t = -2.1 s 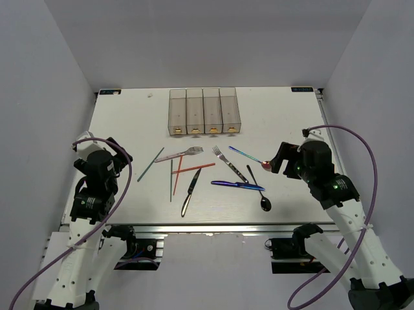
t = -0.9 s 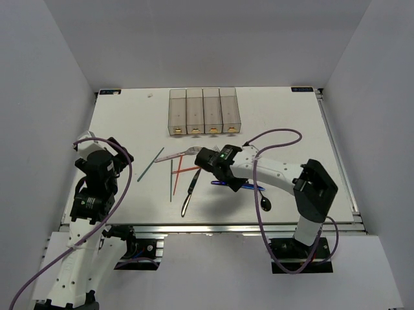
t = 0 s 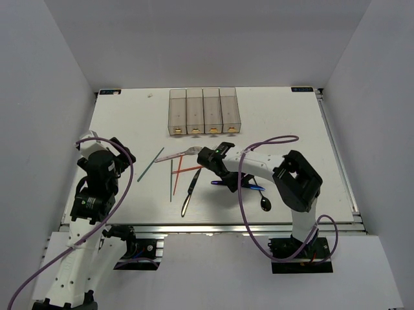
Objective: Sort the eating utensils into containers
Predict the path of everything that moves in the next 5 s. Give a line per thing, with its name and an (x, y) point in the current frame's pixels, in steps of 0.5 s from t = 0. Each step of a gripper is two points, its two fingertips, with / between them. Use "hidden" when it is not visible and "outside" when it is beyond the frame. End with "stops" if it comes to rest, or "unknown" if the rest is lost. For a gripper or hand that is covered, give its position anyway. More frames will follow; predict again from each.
iridescent blue knife: (238, 185) (238, 185) (238, 185) (239, 183) (238, 151) (235, 101) (232, 96) (230, 94) (227, 103) (223, 114) (223, 114)
robot's left gripper: (106, 161)/(126, 149) (108, 161)/(128, 149) (108, 161)/(128, 149) (108, 161)/(128, 149) (107, 161)/(128, 149) (110, 162)/(131, 150) (111, 161)/(131, 150) (111, 161)/(131, 150) (111, 161)/(131, 150) (112, 161)/(132, 150) (162, 171)/(184, 169)
robot's right gripper: (229, 175)/(238, 187) (229, 181)/(237, 193) (234, 189)/(234, 189) (234, 191)/(235, 192) (229, 153)/(231, 154) (225, 99)/(227, 99) (230, 97)/(232, 97) (229, 100)/(231, 100) (226, 106)/(233, 108) (221, 98)/(240, 101) (244, 139)/(265, 141)

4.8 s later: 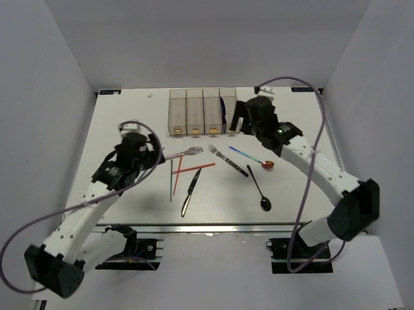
silver knife: (191, 192) (191, 192) (191, 192) (195, 193) (195, 193) (195, 193) (195, 193) (193, 192) (190, 189) (211, 161) (230, 130)
robot's left gripper: (141, 160)/(162, 154) (170, 193)/(191, 195) (175, 200)/(191, 204) (188, 201)/(198, 204) (189, 204)/(199, 206) (190, 203)/(199, 205) (190, 202)/(199, 204) (193, 202)/(196, 202) (189, 200)/(192, 201) (197, 182)/(200, 182) (232, 126)/(234, 126)
robot's right gripper: (233, 122)/(255, 125) (248, 154)/(270, 154) (244, 163)/(264, 162) (244, 164)/(264, 164) (244, 165)/(263, 164) (241, 165)/(260, 164) (241, 167)/(259, 166) (240, 168)/(258, 167) (238, 167)/(256, 165) (244, 163)/(263, 163) (275, 143)/(297, 150)

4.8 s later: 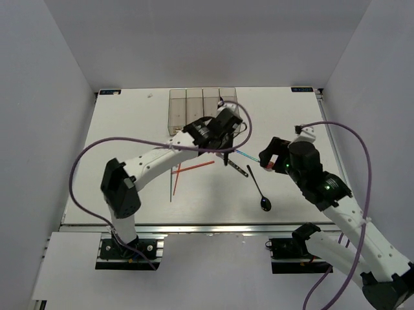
silver knife: (229, 139) (231, 120) (233, 101) (232, 96) (231, 107) (230, 113) stops
black spoon: (259, 189) (259, 189) (259, 189) (259, 189) (259, 189) (259, 189) (259, 189) (259, 189) (260, 189) (249, 168) (227, 128)
robot's left gripper: (225, 146)/(228, 147) (225, 121)/(227, 121) (230, 112)/(233, 112) (229, 100)/(232, 100) (227, 115)/(231, 115) (222, 107)/(240, 108) (168, 124)/(191, 120) (136, 166)/(159, 164) (136, 165)/(159, 162) (136, 165)/(159, 162) (127, 164)/(150, 159)
robot's right gripper: (261, 153)/(281, 158) (273, 150)/(295, 155) (272, 155)/(294, 160) (269, 162)/(291, 166) (265, 166)/(286, 169) (257, 163)/(278, 165) (243, 149)/(262, 155) (252, 183)/(265, 183) (258, 194)/(264, 193) (261, 193)/(261, 193) (220, 124)/(220, 124)

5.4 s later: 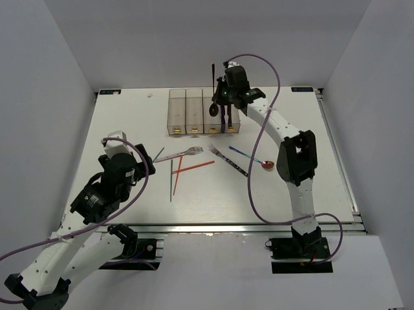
black spoon: (213, 92) (215, 99) (211, 114) stops
iridescent spoon: (252, 158) (252, 158) (252, 158) (252, 158) (252, 158) (253, 158) (251, 154) (236, 128) (218, 99) (212, 102) (215, 115)
robot's right gripper: (214, 99)/(214, 99) (215, 104)/(215, 104) (209, 105)/(217, 106) (231, 112)/(246, 110) (248, 161)/(258, 154) (251, 163)/(258, 158) (253, 163)/(253, 163) (232, 120)/(232, 120) (218, 101)/(218, 101) (211, 103)/(212, 104) (206, 100)/(221, 102)

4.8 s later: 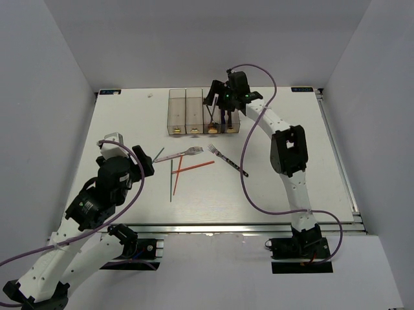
black-handled fork: (228, 161) (228, 161) (228, 161) (225, 158) (207, 135) (189, 99) (193, 98) (193, 113) stops
robot's left gripper: (127, 164)/(149, 158) (126, 164)/(149, 158) (127, 164)/(150, 157) (127, 164)/(150, 157) (127, 164)/(150, 157) (126, 164)/(149, 157) (125, 164)/(148, 158) (127, 164)/(150, 158) (167, 151)/(187, 157) (173, 136)/(184, 145) (172, 148)/(180, 155)
robot's right gripper: (205, 102)/(219, 107) (216, 131)/(229, 125) (230, 165)/(236, 161) (232, 165)/(232, 165) (196, 126)/(197, 125) (187, 101)/(189, 101) (192, 103)/(195, 103) (184, 87)/(202, 87) (238, 133)/(256, 129) (235, 166)/(249, 159) (235, 172)/(248, 163)

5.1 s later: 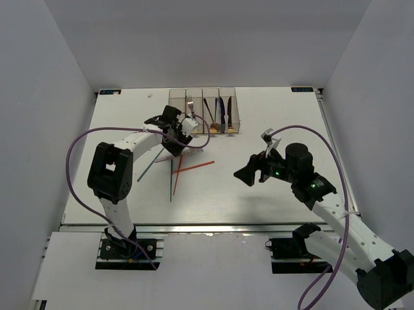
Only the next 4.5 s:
pink-handled fork: (179, 154) (179, 154) (179, 154) (179, 154) (184, 127) (190, 96) (193, 91) (192, 101) (190, 111) (190, 111)
robot's left gripper: (173, 148)/(180, 155) (173, 152)/(179, 158) (174, 153)/(179, 158) (176, 154)/(177, 156) (177, 147)/(179, 149) (189, 95)/(191, 96) (193, 92)/(195, 93) (189, 96)/(196, 97) (175, 103)/(194, 104) (133, 141)/(152, 141)

